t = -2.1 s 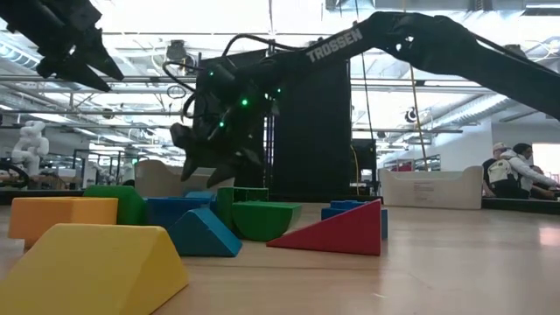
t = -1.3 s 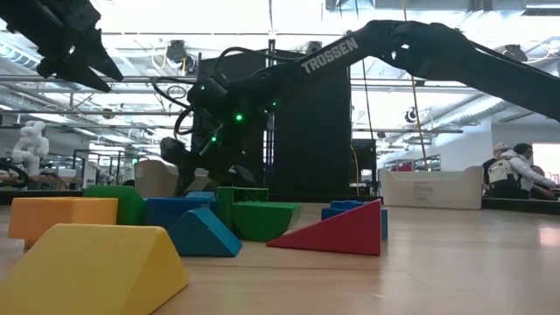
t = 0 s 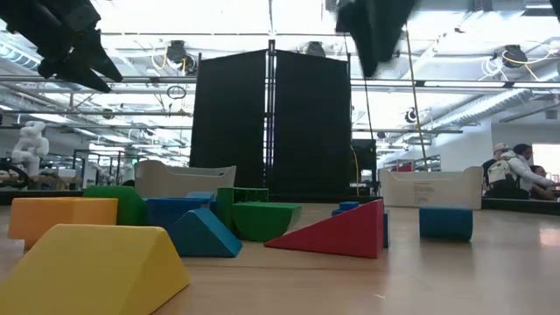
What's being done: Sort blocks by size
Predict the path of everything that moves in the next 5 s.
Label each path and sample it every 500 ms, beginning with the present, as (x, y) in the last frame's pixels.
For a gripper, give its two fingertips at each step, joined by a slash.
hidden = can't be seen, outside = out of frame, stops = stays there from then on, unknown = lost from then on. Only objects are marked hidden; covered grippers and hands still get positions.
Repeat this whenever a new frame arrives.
teal half-cylinder block: (445, 224) (446, 220) (448, 214) (459, 223) (453, 225) (439, 226) hidden hidden (210, 129) hidden hidden
robot's right gripper: (395, 76)/(381, 88) (512, 204)/(430, 194) (553, 280)/(440, 246) (515, 282)/(430, 255) (501, 286)/(414, 259) (469, 279)/(418, 263) (321, 142)/(318, 142) (217, 73)/(223, 80) (204, 142)/(211, 147) (202, 117)/(218, 133) (197, 122)/(189, 128)

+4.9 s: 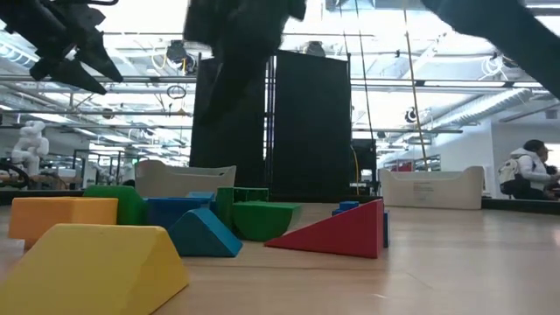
small blue block: (200, 202) (200, 202) (187, 200) (169, 199) (170, 203) (170, 203) (170, 203) hidden hidden (172, 110) (218, 134)
robot's left gripper: (107, 94)/(122, 83) (108, 95)/(121, 83) (109, 95)/(121, 83) (109, 95)/(121, 83) (108, 94)/(123, 82) (111, 93)/(126, 78) (113, 90)/(127, 78) (114, 90)/(127, 77) (114, 89)/(126, 78) (115, 84)/(130, 75) (115, 83)/(130, 74)
robot's right gripper: (209, 118)/(204, 129) (181, 147)/(171, 142) (199, 211)/(182, 197) (208, 223)/(195, 212) (177, 172)/(175, 172) (130, 157)/(139, 159) (137, 186)/(155, 190) (147, 227)/(166, 224) (163, 225)/(172, 224) (171, 125)/(179, 126) (209, 140)/(215, 144)

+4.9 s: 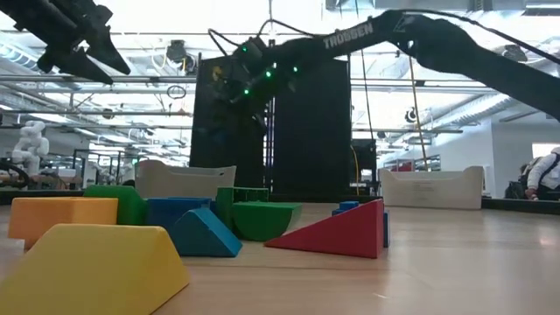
flat red block: hidden hidden hidden hidden hidden hidden (275, 208) (275, 208) (275, 208) (289, 209) (311, 196)
robot's right gripper: (211, 136)/(218, 140) (198, 138)/(213, 150) (181, 105)/(178, 123) (165, 184)/(163, 175) (175, 216)/(177, 209) (240, 224)/(250, 220) (243, 198)/(250, 194) (282, 170)/(266, 169) (299, 192)/(279, 192) (301, 239)/(283, 235) (287, 209)/(284, 209)

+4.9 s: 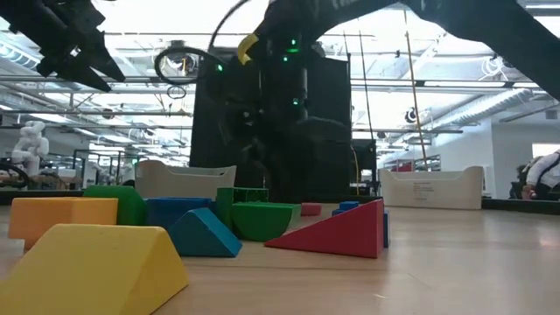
flat red block: (299, 209) (356, 144) (420, 171) hidden hidden hidden hidden hidden hidden hidden hidden
red wedge block: (339, 234) (339, 234) (339, 234) (339, 234) (339, 234) (339, 234) (355, 230) (382, 224) (406, 220) (385, 186) (249, 115)
blue studded brick: (361, 225) (361, 225) (361, 225) (361, 225) (361, 225) (361, 225) hidden hidden hidden (445, 223) (442, 222)
robot's right gripper: (291, 227)/(286, 226) (359, 153)/(361, 152) (424, 177)/(429, 176) (367, 123)/(382, 129) (351, 97)/(361, 119) (290, 204)/(311, 212) (316, 249)/(329, 236) (364, 249)/(367, 230) (413, 269)/(407, 248) (403, 249)/(400, 242) (240, 125)/(245, 127)

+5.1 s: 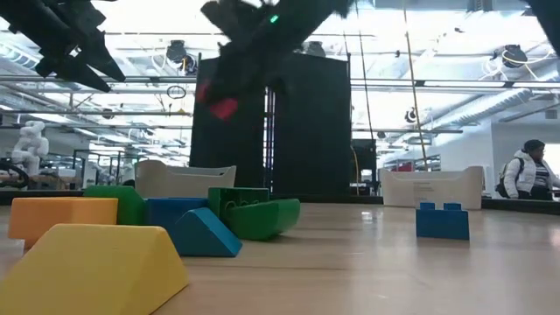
red wedge block: (217, 101) (196, 140) hidden hidden hidden hidden hidden hidden hidden hidden hidden
green half-cylinder block: (263, 219) (263, 219) (263, 219) (263, 219) (265, 220) (350, 222) (376, 228) (403, 234) (418, 237) stops
green hollow brick: (239, 210) (239, 210) (239, 210) (239, 210) (239, 210) (254, 207) (238, 179) (222, 151) (213, 134) hidden hidden
blue half-cylinder block: hidden hidden hidden hidden hidden (193, 199) (199, 202) (205, 206) stops
robot's right gripper: (209, 108)/(214, 111) (189, 127)/(194, 130) (181, 129)/(199, 137) (242, 75)/(230, 91) (223, 126)/(197, 140) (250, 250)/(227, 245) (267, 220)/(261, 220) (180, 101)/(184, 102) (185, 123)/(200, 129) (179, 94)/(191, 108) (170, 162)/(193, 170)

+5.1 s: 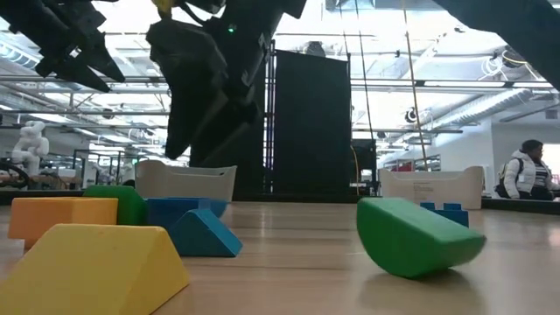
green half-cylinder block: (417, 238) (401, 235) (401, 236) (406, 237) (410, 239) (409, 239) (414, 238) (409, 239) (402, 238) (409, 239) (413, 238)
blue half-cylinder block: (208, 208) (211, 209) (211, 183) (211, 151) (211, 118) (210, 144) hidden hidden hidden hidden hidden
robot's right gripper: (168, 164)/(192, 171) (183, 204)/(212, 202) (209, 250)/(229, 242) (195, 207)/(205, 204) (198, 120)/(206, 123) (197, 146)/(211, 153) (171, 82)/(177, 99) (118, 116)/(119, 130) (109, 200)/(122, 208) (125, 247)/(141, 244) (197, 185)/(202, 184)

